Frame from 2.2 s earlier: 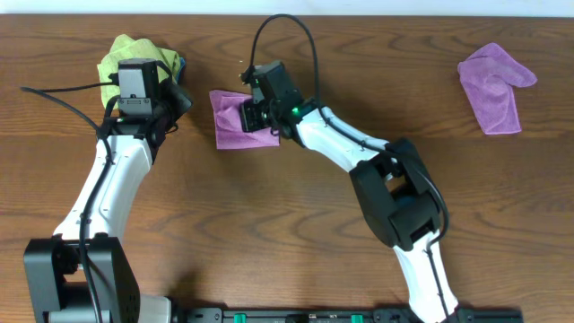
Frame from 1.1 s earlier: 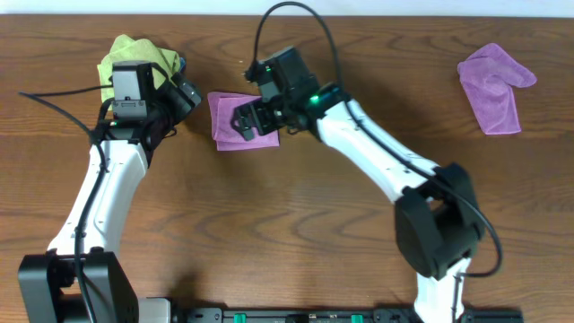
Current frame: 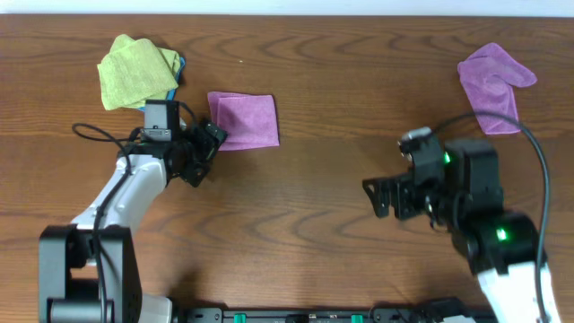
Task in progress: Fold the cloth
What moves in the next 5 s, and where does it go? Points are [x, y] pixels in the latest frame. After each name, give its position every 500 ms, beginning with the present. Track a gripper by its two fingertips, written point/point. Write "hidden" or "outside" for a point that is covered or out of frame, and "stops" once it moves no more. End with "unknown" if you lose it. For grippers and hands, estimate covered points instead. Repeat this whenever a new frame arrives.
folded purple cloth: [244, 121] [244, 121] [244, 121] [245, 108] [209, 61] [156, 20] [143, 33] [145, 48] stops
robot's left gripper: [210, 167]/[227, 133] [214, 161]/[230, 127] [215, 155]/[230, 124] [235, 129]/[236, 128] [201, 36]/[201, 35] [130, 13]/[131, 12] [137, 41]/[137, 40] [120, 73]/[131, 58] [106, 82]/[128, 55] [112, 81]/[133, 53] [125, 69]/[130, 61]
robot's right gripper: [365, 184]/[407, 173] [370, 194]/[413, 186] stops

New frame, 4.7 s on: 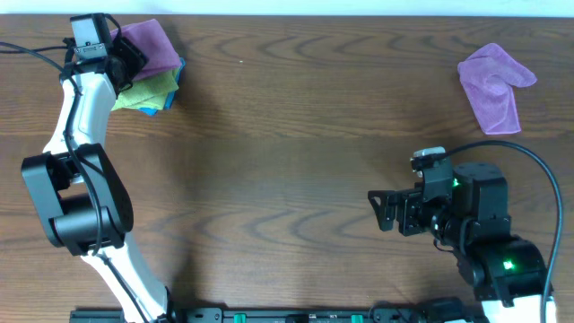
folded purple cloth: [145, 51] [149, 50] [143, 54] [136, 58] [133, 60] stops
robot's left gripper: [117, 78]/[134, 54] [130, 70]/[130, 69] [110, 54]/[110, 53] [113, 69]/[114, 68] [95, 86]/[117, 65] [99, 103]/[131, 76] [70, 104]/[113, 76] [66, 168]/[116, 139] [71, 190]/[120, 160] [105, 193]/[150, 172] [138, 210]/[182, 200]

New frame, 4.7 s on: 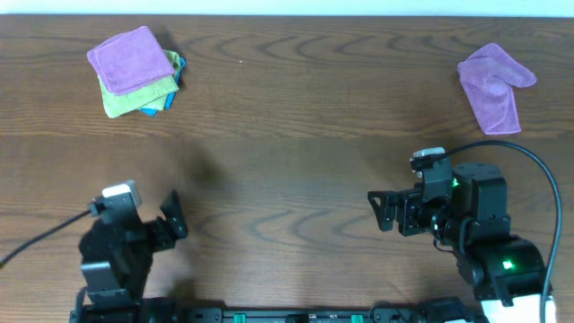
robot's left gripper: [124, 202]/[167, 186] [142, 214]/[185, 205] [146, 223]/[188, 214] [140, 225]/[182, 215] stops
robot's right gripper: [370, 195]/[412, 187] [370, 195]/[412, 187] [370, 195]/[412, 187] [370, 195]/[412, 187] [370, 195]/[412, 187] [393, 199]/[442, 192] [394, 221]/[441, 212] [398, 224]/[444, 219] [407, 222]/[454, 222] stops

